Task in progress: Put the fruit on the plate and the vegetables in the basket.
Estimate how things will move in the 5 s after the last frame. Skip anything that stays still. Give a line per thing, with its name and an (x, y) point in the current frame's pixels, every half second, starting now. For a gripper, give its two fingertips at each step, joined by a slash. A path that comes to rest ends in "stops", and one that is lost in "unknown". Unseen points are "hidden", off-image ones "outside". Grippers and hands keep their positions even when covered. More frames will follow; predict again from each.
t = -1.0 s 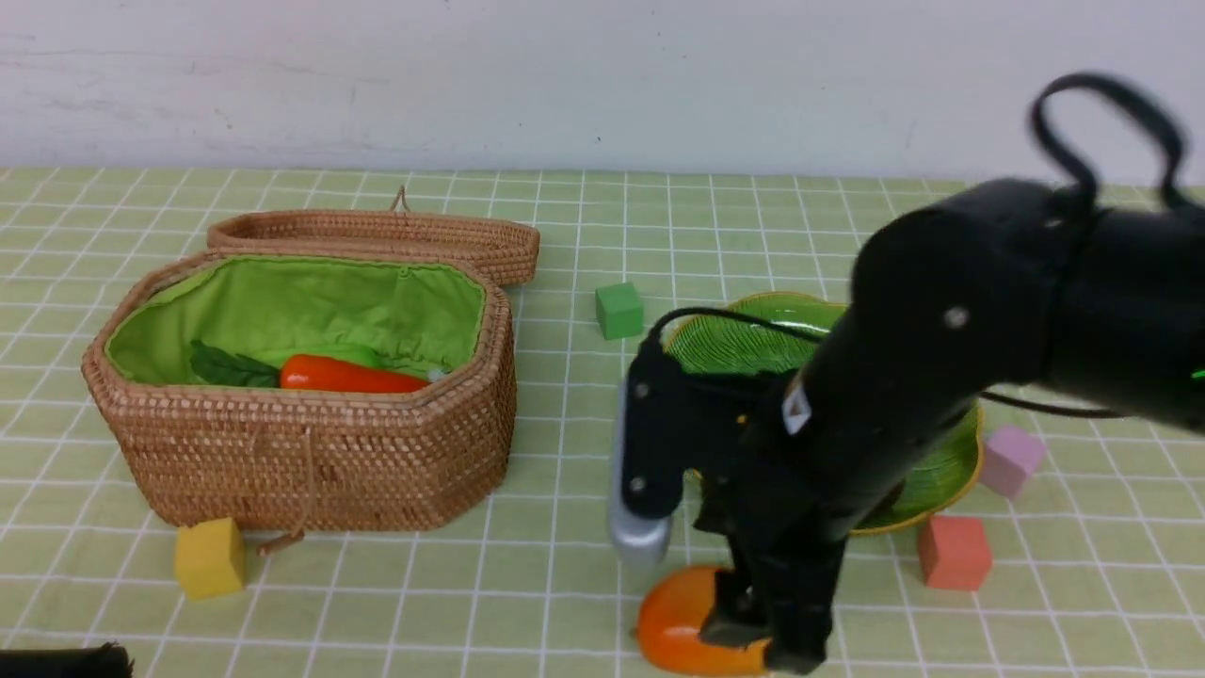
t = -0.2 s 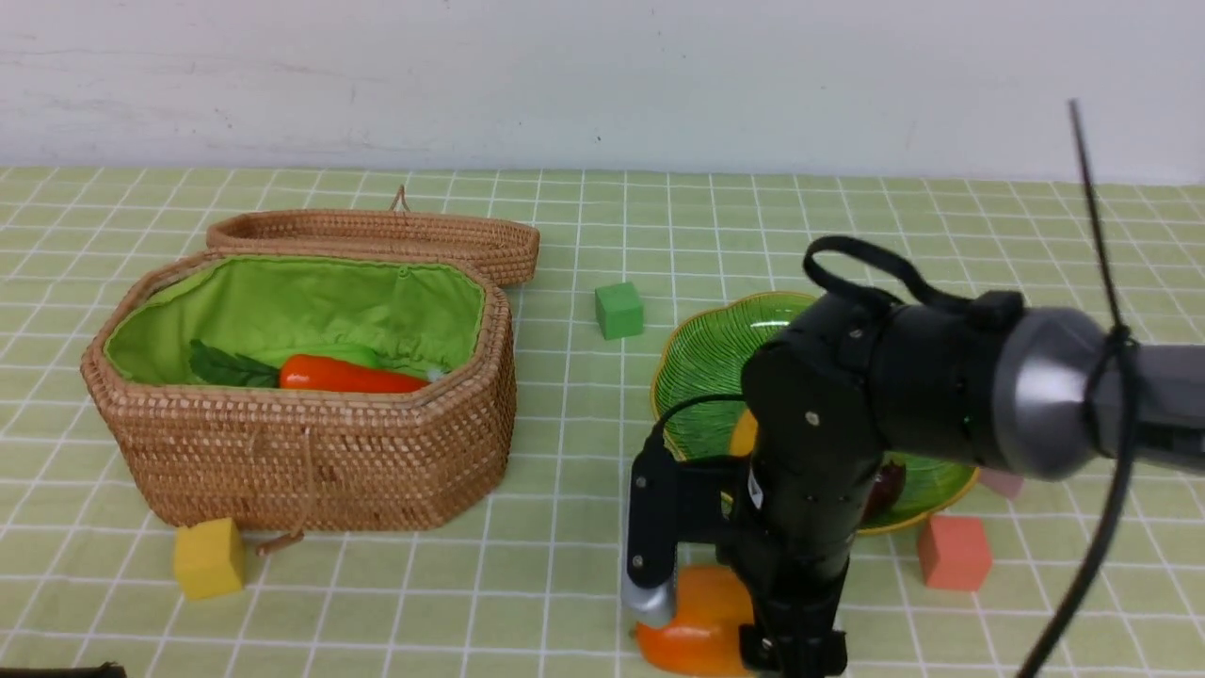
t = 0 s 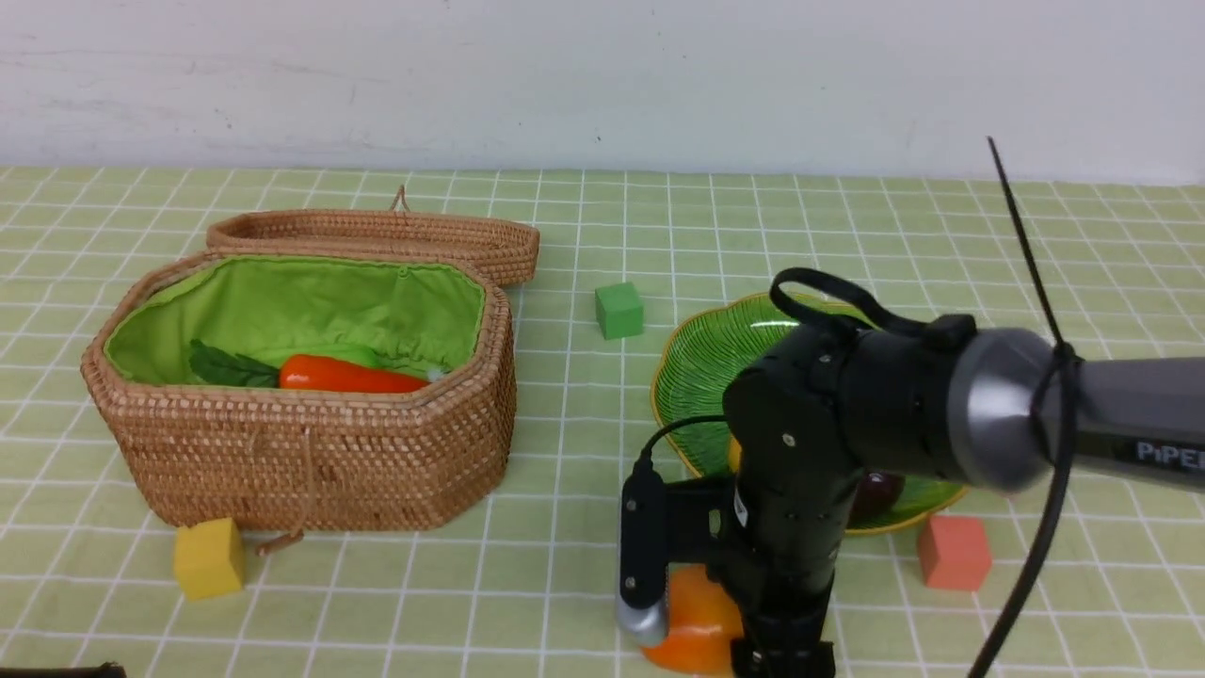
orange mango: (730, 622) (730, 623) (787, 283) (791, 348) (823, 358) stops
robot's right gripper: outside/(754, 585) outside/(760, 607) (765, 345)/(825, 298) (777, 352)/(847, 306) (820, 325)/(884, 291) (1062, 287)/(1064, 286) outside outside outside outside outside

